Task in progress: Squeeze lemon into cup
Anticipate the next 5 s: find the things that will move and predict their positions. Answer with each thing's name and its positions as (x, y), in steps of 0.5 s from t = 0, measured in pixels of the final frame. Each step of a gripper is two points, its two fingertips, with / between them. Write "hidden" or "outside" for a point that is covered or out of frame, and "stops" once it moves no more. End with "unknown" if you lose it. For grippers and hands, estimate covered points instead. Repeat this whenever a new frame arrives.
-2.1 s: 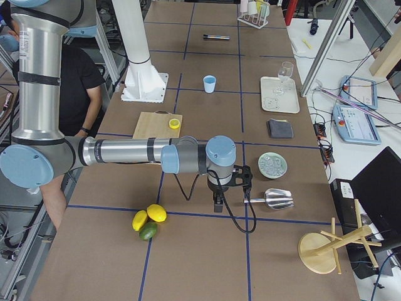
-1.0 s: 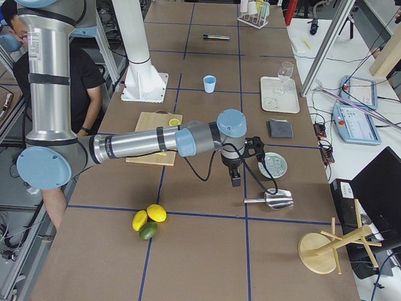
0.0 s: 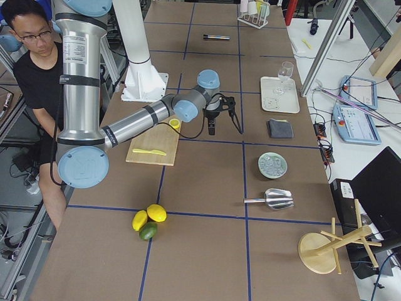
yellow lemon slice: (174, 123) (174, 123) (174, 123) (174, 123) (175, 123) (175, 123) (175, 122) (176, 121) (177, 120) (179, 118) (183, 113)
robot's right gripper: (213, 120)/(213, 135) (194, 109)/(192, 122) (180, 111)/(177, 124) (175, 117)/(173, 130) (174, 117)/(172, 129) (173, 117)/(171, 129) (173, 120)/(172, 129) (174, 120)/(172, 128) (175, 120)/(173, 127) (176, 116)/(175, 124) (179, 114)/(178, 120)

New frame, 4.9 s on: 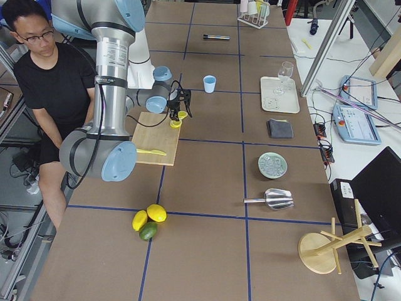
yellow lemon slice: (182, 115) (190, 101) (198, 87) (206, 77) (211, 73) (214, 71) hidden hidden hidden hidden hidden
robot's left gripper: outside outside outside outside outside outside outside outside outside outside/(232, 4) (227, 13)/(226, 19)
robot's right gripper: (179, 114)/(177, 121) (185, 107)/(183, 114) (195, 90)/(194, 97) (205, 76)/(204, 81) (211, 72)/(210, 77) (211, 74)/(210, 79) (210, 73)/(209, 80) (209, 70)/(208, 79) (213, 73)/(213, 83) (225, 83)/(227, 94) (231, 104)/(236, 119)

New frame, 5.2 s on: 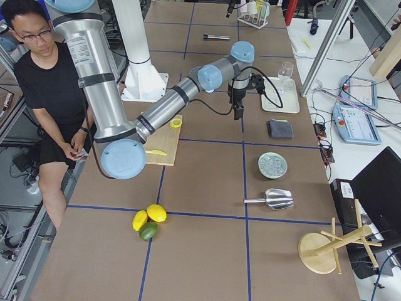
metal muddler with black tip: (216, 37) (216, 37) (216, 37) (216, 37) (216, 37) (216, 37) (218, 35) (224, 30) (230, 25) (227, 31) (222, 40)
robot's left gripper: (225, 20)/(223, 26) (224, 28)/(223, 33) (223, 32)/(223, 38) (223, 34)/(222, 40) (222, 35)/(221, 40) (221, 37)/(221, 40) (222, 37)/(222, 39) (229, 32)/(228, 34) (238, 23)/(237, 25) (238, 28)/(237, 30) (232, 35)/(230, 36)
robot's right gripper: (230, 113)/(234, 130) (227, 119)/(231, 137) (228, 120)/(231, 138) (228, 120)/(231, 138) (228, 119)/(231, 137) (228, 118)/(231, 136) (228, 117)/(232, 135) (229, 116)/(232, 134) (229, 118)/(232, 137) (227, 125)/(229, 144) (224, 137)/(225, 156)

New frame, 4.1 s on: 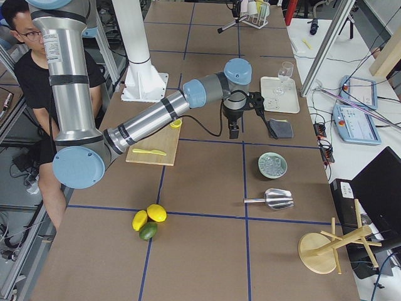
metal muddler with black tip: (231, 24) (226, 33) (222, 41) (217, 49) (217, 55) (217, 61) (217, 67) (218, 68) (222, 60) (224, 52) (219, 46)
robot's left gripper: (238, 22)/(237, 24) (237, 30)/(236, 32) (230, 36)/(229, 37) (222, 43)/(221, 44) (222, 52)/(221, 53) (222, 57)/(221, 58) (222, 62)/(222, 64) (220, 65)/(220, 67) (222, 57)/(221, 58) (232, 47)/(230, 48) (232, 37)/(231, 38)
robot's right gripper: (229, 119)/(232, 137) (227, 127)/(228, 146) (224, 138)/(224, 157) (218, 148)/(220, 167) (217, 150)/(218, 170) (216, 151)/(217, 171) (216, 151)/(217, 171) (216, 151)/(217, 171) (217, 151)/(218, 171) (214, 153)/(215, 173) (213, 153)/(214, 174)

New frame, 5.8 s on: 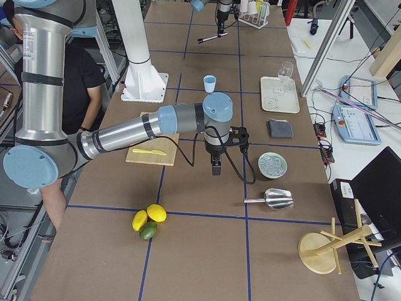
robot's left gripper: (218, 36)/(219, 38) (216, 39)/(217, 42) (216, 41)/(216, 44) (216, 43)/(216, 46) (218, 45)/(218, 48) (221, 40)/(221, 47) (231, 30)/(231, 37) (240, 8)/(239, 14) outside outside outside
robot's right gripper: (214, 152)/(216, 172) (216, 151)/(217, 171) (216, 150)/(218, 170) (216, 150)/(218, 170) (216, 150)/(218, 170) (216, 150)/(218, 171) (216, 151)/(217, 171) (214, 157)/(215, 177) (213, 171)/(213, 192) (214, 181)/(214, 204) (216, 185)/(217, 208)

